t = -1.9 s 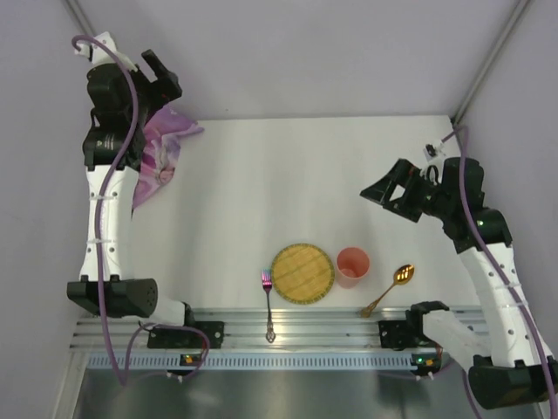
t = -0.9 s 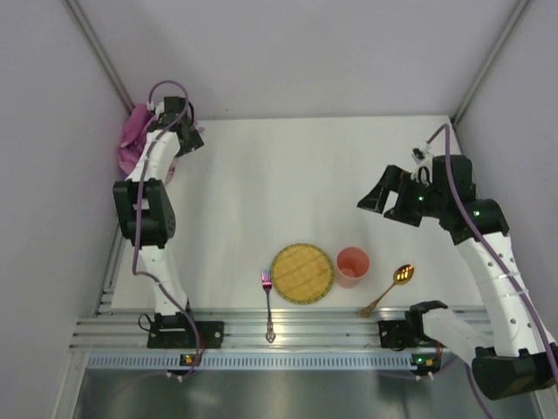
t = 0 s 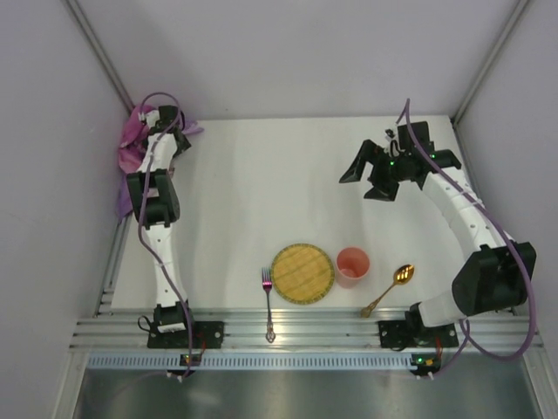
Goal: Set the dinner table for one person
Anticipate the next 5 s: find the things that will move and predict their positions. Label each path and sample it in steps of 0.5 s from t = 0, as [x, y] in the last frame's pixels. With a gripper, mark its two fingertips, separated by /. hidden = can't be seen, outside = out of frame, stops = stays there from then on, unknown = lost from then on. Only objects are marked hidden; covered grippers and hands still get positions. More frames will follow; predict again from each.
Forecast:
purple printed placemat: [151, 155] [151, 155] [224, 169] [252, 179] [253, 178] [256, 178] [262, 184] [266, 190] [289, 192] [297, 191] [301, 199]
robot's left gripper: [160, 166]/[178, 153] [167, 155]/[167, 155] [277, 170]/[277, 170] [285, 189]/[310, 184] [253, 173]/[280, 167] [269, 168]/[289, 164] [281, 176]/[290, 177] [257, 182]/[282, 180] [215, 201]/[240, 194] [216, 190]/[235, 182] [210, 202]/[233, 190]
robot's right gripper: [341, 181]/[364, 195] [340, 181]/[363, 195] [350, 181]/[376, 192] [353, 180]/[378, 191] [324, 148]/[342, 163] [311, 142]/[330, 156] [309, 140]/[323, 153] [318, 151]/[318, 151] [361, 178]/[361, 178] [386, 210]/[386, 210] [391, 226]/[391, 226]

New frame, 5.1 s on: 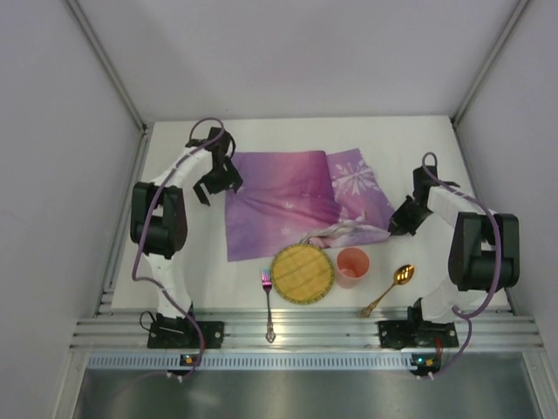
purple printed placemat: [302, 203] [302, 203] [302, 201] [306, 158] [312, 129] [305, 197] [298, 202] [298, 201] [295, 184] [297, 186] [307, 196]
robot's left gripper: [210, 204]/[234, 192] [223, 248]/[249, 237] [236, 257]/[251, 252] [257, 174]/[257, 174] [226, 133]/[226, 133] [232, 236]/[232, 236] [206, 231]/[233, 219] [221, 204]/[246, 193] [225, 190]/[247, 179] [224, 187]/[246, 175] [220, 196]/[245, 186]
robot's right gripper: [389, 233]/[389, 233] [387, 234]/[387, 234] [384, 233]/[384, 233] [371, 162]/[371, 162] [399, 130]/[399, 130] [375, 234]/[375, 234] [380, 204]/[405, 219] [366, 198]/[381, 210] [360, 173]/[372, 185] [359, 168]/[372, 180] [373, 179]/[387, 193]

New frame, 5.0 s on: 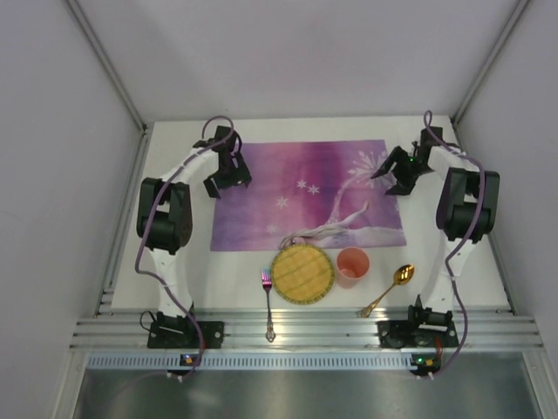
round woven yellow plate: [303, 273] [303, 273] [303, 273] [309, 278] [314, 278] [313, 248] [295, 185] [294, 189] [292, 195] stops
pink plastic cup: [351, 266] [351, 266] [351, 266] [358, 268] [363, 268] [370, 267] [370, 267] [370, 267] [369, 267] [367, 256] [368, 174]
robot's left gripper: [220, 196]/[245, 186] [238, 205]/[265, 198] [265, 250]/[286, 248] [284, 258]/[290, 257] [299, 264]/[299, 264] [295, 234]/[296, 234] [272, 177]/[272, 177] [274, 195]/[285, 188] [262, 199]/[282, 188] [256, 192]/[277, 181] [242, 188]/[266, 179]
robot's right gripper: [373, 179]/[387, 193] [380, 167]/[400, 186] [381, 186]/[402, 206] [382, 197]/[405, 215] [383, 201]/[406, 220] [383, 204]/[406, 222] [383, 204]/[407, 222] [382, 204]/[407, 221] [377, 230]/[401, 242] [383, 268]/[383, 268] [386, 178]/[386, 178]

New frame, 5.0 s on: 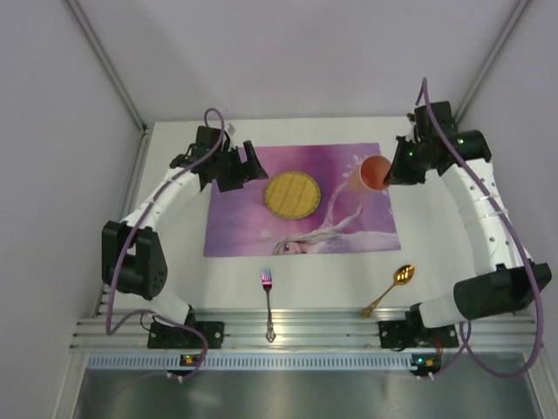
pink plastic cup: [370, 175] [350, 154] stops
iridescent metal fork: [269, 304] [269, 304] [269, 304] [268, 304] [267, 302] [267, 277] [238, 214] [232, 197] stops
gold spoon: [389, 290] [389, 290] [389, 290] [389, 290] [389, 290] [389, 290] [389, 290] [389, 290] [389, 290] [392, 290] [402, 267]
robot's left gripper: [244, 186]/[267, 177] [236, 237]/[262, 233] [241, 262]/[268, 261] [252, 289]/[278, 293] [261, 302]/[269, 302] [270, 271]/[270, 271] [237, 206]/[237, 206] [226, 196]/[246, 194] [223, 196]/[248, 193] [220, 193]/[246, 190] [222, 198]/[247, 194]
robot's right gripper: [386, 182]/[387, 182] [364, 159]/[365, 159] [348, 158]/[375, 166] [366, 153]/[397, 164] [372, 200]/[404, 210] [371, 239]/[401, 251] [371, 237]/[400, 250] [373, 246]/[403, 259] [377, 287]/[399, 301] [389, 293]/[393, 295] [402, 269]/[402, 269]

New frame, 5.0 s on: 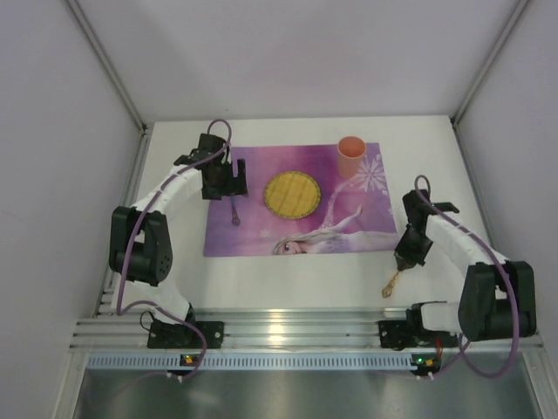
gold spoon: [402, 267] [382, 226] [346, 213] [338, 208] stops
robot's left gripper: [222, 198]/[247, 194] [223, 196]/[249, 190] [216, 192]/[243, 186] [213, 196]/[240, 190] [212, 195]/[240, 189] [210, 186]/[238, 179] [172, 210]/[204, 203] [175, 215]/[206, 210] [171, 212]/[199, 205] [179, 208]/[206, 203] [184, 204]/[211, 202]
robot's right gripper: [402, 268]/[402, 268] [383, 224]/[384, 224] [345, 212]/[345, 212] [335, 208]/[346, 208] [337, 198]/[350, 198] [359, 218]/[386, 219] [358, 252]/[380, 251] [373, 265]/[395, 270] [377, 264]/[403, 271] [376, 246]/[406, 250] [381, 254]/[408, 252]

